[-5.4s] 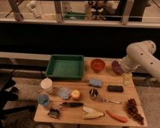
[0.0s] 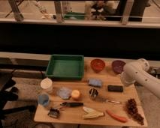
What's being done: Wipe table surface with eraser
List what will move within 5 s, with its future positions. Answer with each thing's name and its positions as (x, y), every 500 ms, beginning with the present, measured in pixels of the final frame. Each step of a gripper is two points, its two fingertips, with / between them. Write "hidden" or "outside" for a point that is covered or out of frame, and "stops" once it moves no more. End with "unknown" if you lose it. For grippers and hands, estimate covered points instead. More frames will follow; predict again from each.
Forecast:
robot's right gripper: (125, 92)/(117, 76) (126, 94)/(118, 78) (128, 95)/(119, 79) (125, 91)/(117, 76) (123, 92)/(115, 77) (120, 91)/(113, 76) (119, 91)/(112, 77) (119, 95)/(112, 80) (119, 95)/(112, 80) (118, 92)/(111, 79) (119, 91)/(112, 78)

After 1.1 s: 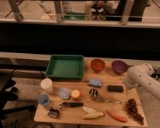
robot's right gripper: (128, 94)/(119, 79) (125, 91)/(117, 76) (122, 92)/(115, 77) (120, 91)/(113, 76) (119, 93)/(112, 79) (119, 95)/(112, 80) (118, 94)/(111, 80) (118, 92)/(111, 78) (119, 91)/(112, 78) (120, 94)/(113, 80) (118, 95)/(111, 81)

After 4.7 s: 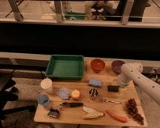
black rectangular eraser: (116, 89) (116, 89) (116, 89) (117, 89) (117, 89) (118, 89) (118, 89) stops
robot's right gripper: (120, 95)/(113, 81) (118, 94)/(111, 81) (117, 94)/(111, 81) (116, 90)/(113, 85) (116, 88)/(115, 87) (116, 88)/(116, 86) (117, 88)/(116, 86) (118, 88)/(117, 87) stops

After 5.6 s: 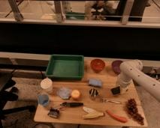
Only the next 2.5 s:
black rectangular eraser: (119, 90) (121, 89) (122, 87) (121, 84) (118, 85) (116, 86)
robot's right gripper: (119, 89)/(118, 87) (120, 87)/(119, 86) (120, 86)/(120, 85) (120, 83)/(119, 82) (117, 82)/(116, 81) (115, 85)/(115, 84)

